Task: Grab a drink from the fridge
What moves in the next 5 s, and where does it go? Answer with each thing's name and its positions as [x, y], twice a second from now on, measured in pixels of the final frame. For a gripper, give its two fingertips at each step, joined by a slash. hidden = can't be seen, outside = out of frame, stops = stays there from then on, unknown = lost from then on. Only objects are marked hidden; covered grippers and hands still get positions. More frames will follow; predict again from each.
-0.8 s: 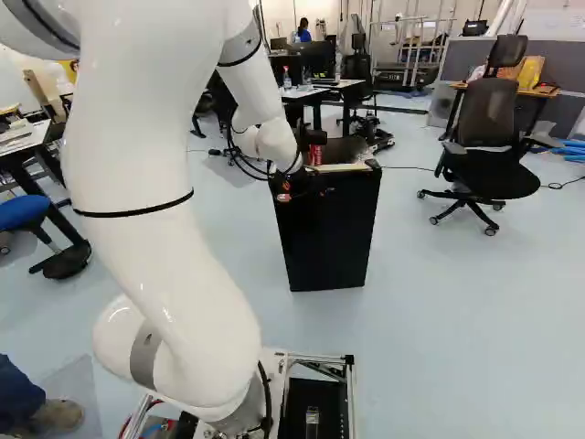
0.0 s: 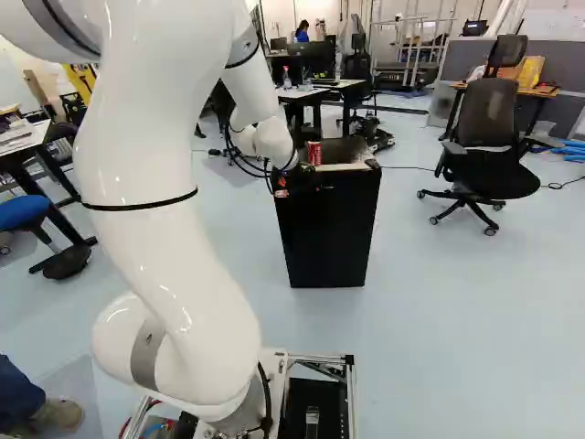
robot gripper: [301, 178]/[323, 182] [298, 180]/[320, 184] [292, 178]/[314, 183] [290, 168]/[313, 173] [297, 154]/[318, 159] [300, 151]/[321, 155] [303, 153]/[324, 157] [306, 154]/[327, 157] [307, 154]/[323, 157] stops

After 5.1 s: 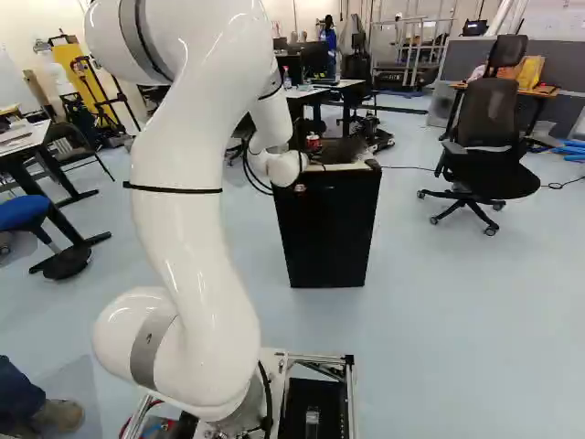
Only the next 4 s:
red soda can: [314, 147] [313, 142] [311, 139] [307, 141] [299, 147] [288, 159] [279, 173] [271, 187] [268, 193]
robot gripper: [306, 149]/[322, 152] [306, 144]/[321, 147] [304, 141]/[320, 144] [299, 143]/[316, 146] [290, 149]/[307, 152] [280, 160]/[298, 163] [270, 174]/[289, 177] [262, 188]/[282, 190] [259, 194]/[279, 197]

